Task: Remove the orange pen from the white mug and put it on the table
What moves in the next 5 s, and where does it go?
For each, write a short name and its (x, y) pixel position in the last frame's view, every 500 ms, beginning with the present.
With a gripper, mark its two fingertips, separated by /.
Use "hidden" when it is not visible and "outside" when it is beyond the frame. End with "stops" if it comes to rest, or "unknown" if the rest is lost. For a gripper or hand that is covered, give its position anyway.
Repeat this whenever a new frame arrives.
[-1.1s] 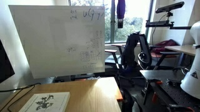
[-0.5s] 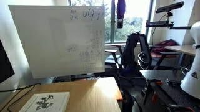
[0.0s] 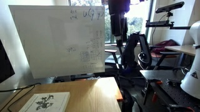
gripper: (124, 42)/(120, 46) (116, 82)/(101, 92) (109, 103)/outside (110, 108)/outside outside outside outside outside outside outside outside

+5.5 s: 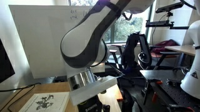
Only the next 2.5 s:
orange pen: hidden hidden (109, 94) (102, 92) (97, 96) (97, 104)
gripper: outside outside (116, 98)/(113, 100) (103, 92)/(101, 93) (98, 98)/(96, 99) (103, 95)/(95, 97)

